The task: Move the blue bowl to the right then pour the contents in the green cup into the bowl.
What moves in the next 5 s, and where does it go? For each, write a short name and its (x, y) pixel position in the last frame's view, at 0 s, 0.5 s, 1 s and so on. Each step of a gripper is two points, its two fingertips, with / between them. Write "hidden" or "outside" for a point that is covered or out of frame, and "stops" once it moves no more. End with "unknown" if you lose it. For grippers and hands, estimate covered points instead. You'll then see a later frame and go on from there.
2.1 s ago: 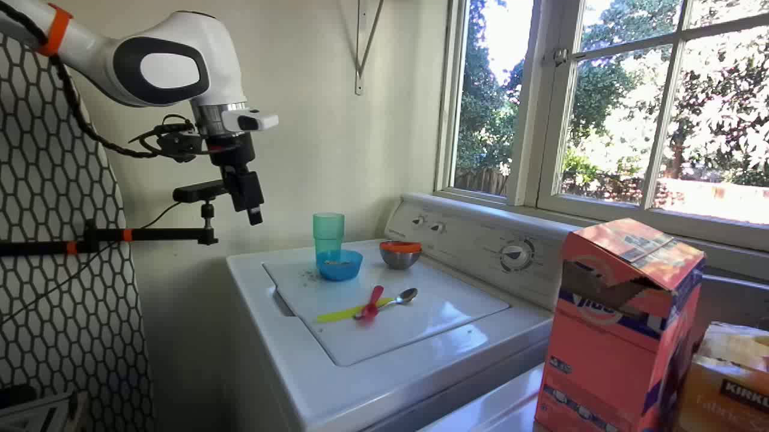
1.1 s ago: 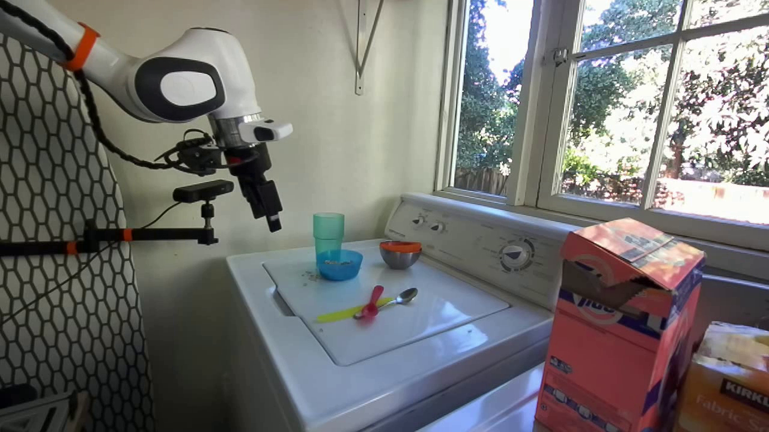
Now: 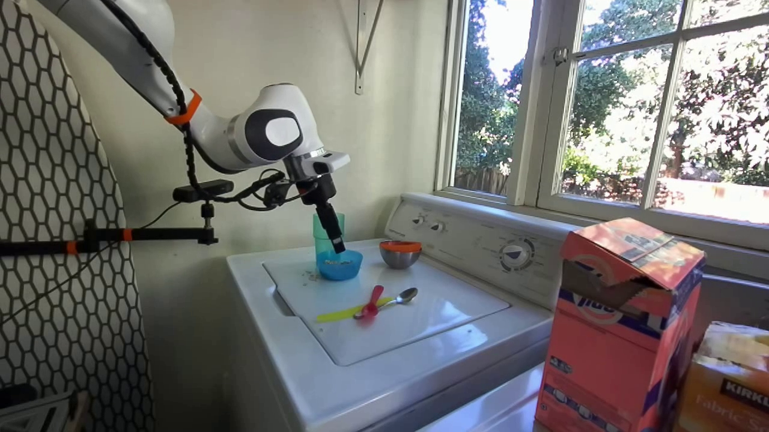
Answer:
blue bowl: (339, 265) (339, 265) (339, 265) (343, 264) (354, 264) (372, 270) (379, 272) stops
gripper: (341, 251)/(335, 239) (344, 256)/(339, 243) (346, 267)/(342, 254) (348, 276)/(346, 269) (356, 269)/(355, 268) (375, 277)/(375, 277) (378, 283)/(377, 277) (374, 251)/(370, 238) (356, 234)/(353, 220) (347, 241)/(351, 227) (329, 251)/(345, 239)

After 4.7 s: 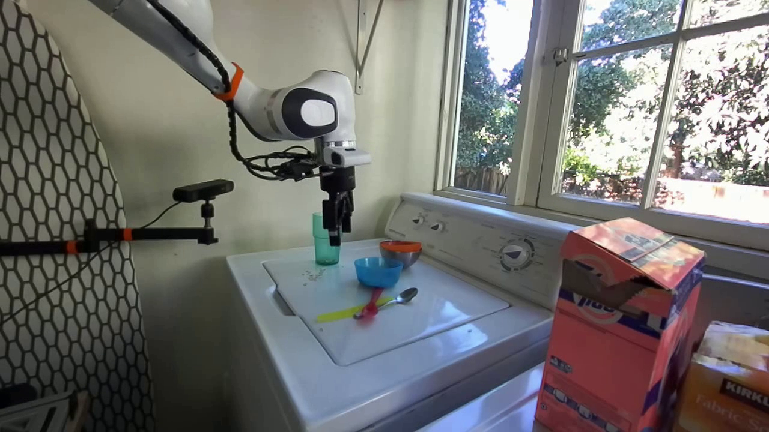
gripper: (337, 246)/(347, 233) (326, 255)/(346, 244) (318, 255)/(345, 246) (313, 254)/(343, 248) (316, 250)/(347, 249) (313, 255)/(341, 253) (311, 261)/(338, 257) (312, 261)/(338, 257) (314, 259)/(340, 255) stops

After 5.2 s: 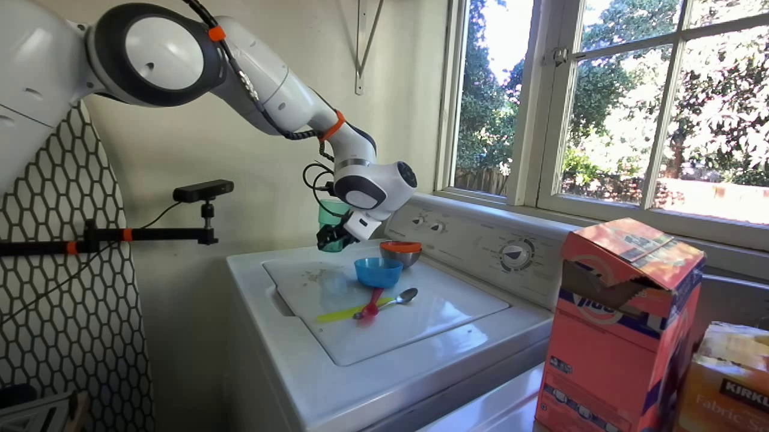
translucent green cup: (333, 226) (326, 204) (339, 207) (366, 221) (389, 227) (404, 230) (407, 230) (409, 230) (407, 228) (402, 225) (401, 218)
gripper: (320, 248)/(339, 248) (314, 228)/(334, 228) (336, 237)/(355, 234) (372, 247)/(389, 241) (403, 245)/(420, 238) (424, 238)/(439, 231) (423, 230)/(438, 223) (430, 225)/(442, 216) (423, 220)/(436, 212) stops

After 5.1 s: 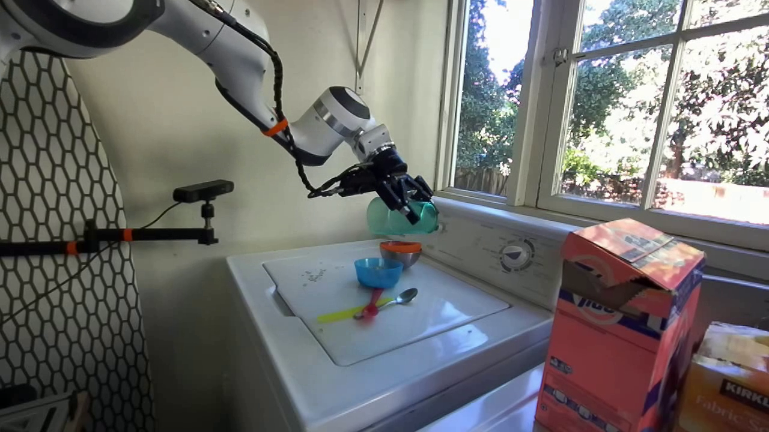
translucent green cup: (401, 217) (380, 192) (350, 177) (318, 172) (304, 187) (307, 210) (328, 217) (337, 226) (339, 234) stops
gripper: (419, 222)/(436, 216) (397, 207)/(413, 202) (365, 201)/(380, 195) (328, 200)/(340, 193) (299, 219)/(312, 212) (297, 237)/(311, 231) (322, 240)/(337, 235) (331, 250)/(347, 245) (330, 257)/(348, 254) (328, 252)/(350, 250) (337, 242)/(359, 238)

